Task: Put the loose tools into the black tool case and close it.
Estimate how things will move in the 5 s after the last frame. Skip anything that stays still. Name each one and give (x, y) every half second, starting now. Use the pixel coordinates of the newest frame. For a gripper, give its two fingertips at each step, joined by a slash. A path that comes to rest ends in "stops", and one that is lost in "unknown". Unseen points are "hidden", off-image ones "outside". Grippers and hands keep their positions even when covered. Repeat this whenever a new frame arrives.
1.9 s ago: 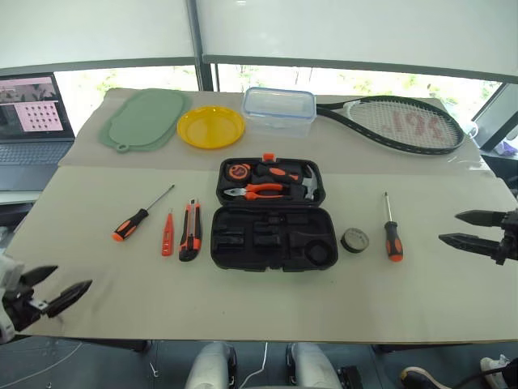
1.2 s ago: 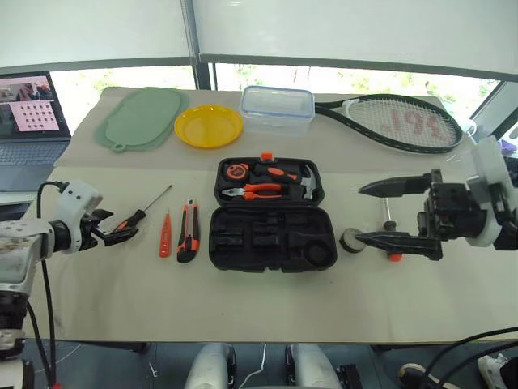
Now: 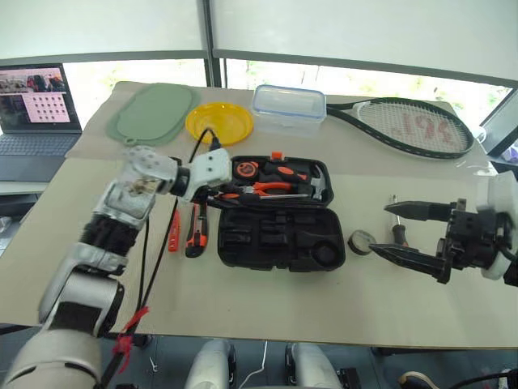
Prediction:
slim black and orange screwdriver: (257, 197) (266, 206) (267, 209) (264, 214) (263, 212) (261, 211) (262, 211) (262, 213) (262, 213) (257, 212) (257, 212)
thick black and orange screwdriver: (400, 234) (400, 234) (400, 234) (400, 234) (400, 234) (400, 234) (400, 234) (400, 234) (400, 234) (393, 232) (387, 226)
left gripper: (241, 193)/(245, 204) (252, 201)/(252, 212) (253, 204)/(252, 215) (251, 208)/(247, 221) (254, 207)/(250, 222) (264, 203)/(264, 213) (263, 207)/(261, 211) (264, 208)/(261, 213) (255, 170)/(254, 204) (267, 190)/(269, 232) (253, 187)/(259, 228)
right gripper: (384, 208)/(368, 246) (394, 211)/(371, 246) (396, 210)/(371, 244) (395, 208)/(369, 241) (389, 208)/(364, 240) (385, 208)/(360, 241) (382, 208)/(357, 240) (387, 212)/(362, 242) (468, 271)/(429, 279) (449, 266)/(411, 266) (405, 241)/(376, 240)

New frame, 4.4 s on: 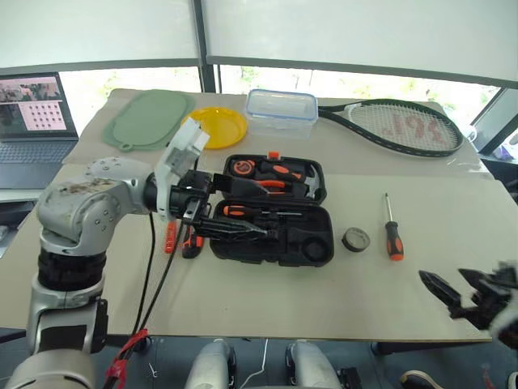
thick black and orange screwdriver: (393, 232) (394, 233) (359, 201) (321, 186) (294, 219) stops
left gripper: (270, 192)/(270, 233) (259, 184)/(265, 226) (231, 197)/(239, 236) (209, 207)/(219, 243) (214, 205)/(224, 241) (216, 200)/(227, 236) (218, 197)/(229, 233) (218, 196)/(228, 232) (187, 203)/(203, 234) (121, 222)/(149, 237) (136, 223)/(155, 230)
right gripper: (458, 270)/(418, 271) (413, 249)/(380, 246) (376, 211)/(357, 216) (338, 189)/(331, 201) (314, 214)/(311, 229) (309, 206)/(304, 226) (296, 200)/(291, 218) (284, 213)/(282, 217) (289, 196)/(285, 207) (300, 182)/(295, 213) (300, 189)/(295, 229)

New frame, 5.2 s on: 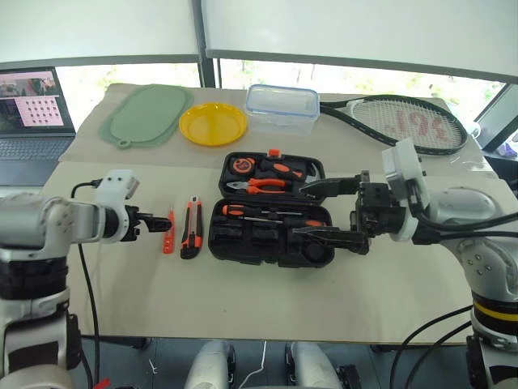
orange voltage tester pen: (169, 232) (172, 230) (175, 223) (203, 190) (234, 203) (247, 219) (252, 226) stops
left gripper: (162, 219)/(172, 224) (173, 217)/(183, 224) (180, 212)/(185, 219) (209, 180)/(213, 190) (240, 194)/(242, 206) (250, 212)/(250, 223) (251, 212)/(250, 226) (251, 205)/(249, 219) (256, 214)/(256, 218) (255, 219)/(254, 222) (252, 219)/(251, 223)
right gripper: (299, 190)/(292, 231) (299, 190)/(289, 230) (303, 191)/(293, 233) (311, 206)/(300, 248) (318, 210)/(304, 251) (323, 209)/(304, 249) (322, 208)/(303, 247) (322, 210)/(304, 247) stops

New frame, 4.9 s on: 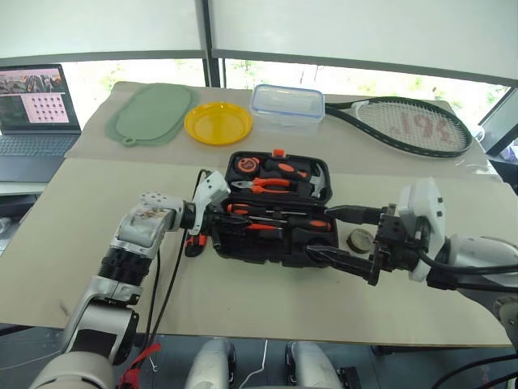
orange and black utility knife: (197, 226) (197, 226) (197, 226) (198, 226) (199, 225) (193, 228) (197, 226) (186, 224) (221, 182) (249, 228) (258, 243)
left gripper: (252, 220)/(251, 224) (253, 216)/(252, 219) (248, 224)/(248, 228) (195, 225)/(207, 232) (141, 226)/(166, 237) (168, 229)/(185, 233) (201, 214)/(212, 225) (193, 213)/(201, 221) (221, 175)/(227, 190) (248, 219)/(251, 236) (257, 231)/(258, 252)
right gripper: (324, 212)/(305, 248) (321, 215)/(304, 250) (321, 216)/(303, 252) (315, 210)/(300, 246) (308, 203)/(297, 241) (301, 210)/(291, 249) (300, 216)/(287, 254) (307, 212)/(291, 250) (319, 215)/(302, 252) (324, 215)/(304, 251) (325, 215)/(304, 250)

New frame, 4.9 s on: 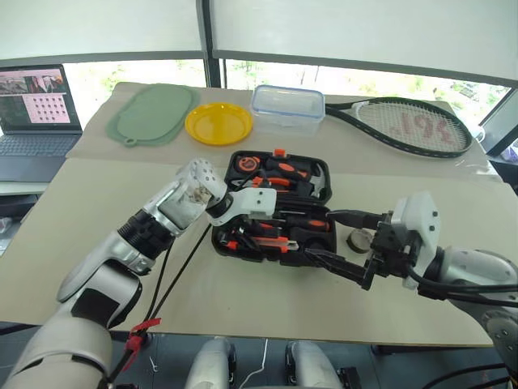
left gripper: (257, 234)/(259, 251) (257, 219)/(254, 255) (259, 226)/(258, 238) (257, 231)/(257, 234) (260, 233)/(259, 236) (268, 239)/(266, 242) (269, 239)/(267, 243) (259, 218)/(258, 236) (250, 201)/(247, 242) (251, 198)/(250, 239) (253, 199)/(253, 241)
right gripper: (325, 215)/(304, 250) (325, 214)/(304, 250) (325, 215)/(305, 250) (326, 213)/(305, 248) (326, 214)/(306, 248) (326, 218)/(307, 251) (332, 224)/(312, 258) (379, 242)/(356, 272) (411, 241)/(391, 267) (374, 241)/(357, 260) (348, 231)/(341, 244)

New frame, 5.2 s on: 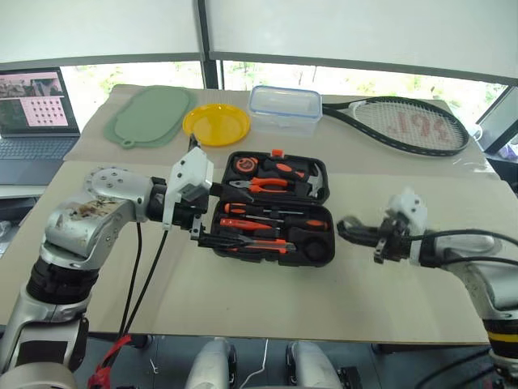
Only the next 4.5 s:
black tool case: (274, 209) (277, 209) (277, 209) (277, 209) (275, 224) (274, 239) (274, 251) (274, 252) (274, 249) (278, 222)
slim black and orange screwdriver: (258, 210) (261, 210) (261, 210) (261, 210) (258, 225) (255, 241) (254, 253) (254, 254) (254, 253) (258, 236)
thick black and orange screwdriver: (292, 221) (295, 221) (295, 221) (295, 221) (293, 236) (292, 251) (292, 263) (293, 265) (293, 264) (294, 247)
orange voltage tester pen: (247, 224) (249, 224) (249, 224) (249, 224) (248, 242) (246, 259) (245, 273) (244, 274) (244, 273) (249, 254)
orange and black utility knife: (257, 245) (258, 245) (258, 245) (258, 245) (257, 264) (256, 282) (256, 297) (256, 300) (256, 297) (258, 276)
black tape roll: (350, 228) (324, 245) (319, 249) (319, 249) (321, 265) (323, 281) (325, 295) (326, 297) (327, 295) (325, 276)
left gripper: (254, 200)/(254, 242) (253, 202)/(252, 244) (247, 196)/(249, 233) (214, 213)/(213, 216) (201, 218)/(207, 223) (189, 223)/(200, 230) (186, 218)/(202, 224) (212, 214)/(216, 218) (212, 213)/(215, 217) (216, 196)/(217, 201)
right gripper: (342, 224)/(338, 234) (321, 246)/(312, 259) (324, 224)/(312, 258) (342, 215)/(343, 218) (349, 219)/(345, 225) (356, 222)/(347, 232) (355, 216)/(342, 226) (318, 219)/(314, 224) (325, 216)/(322, 220) (333, 201)/(332, 206)

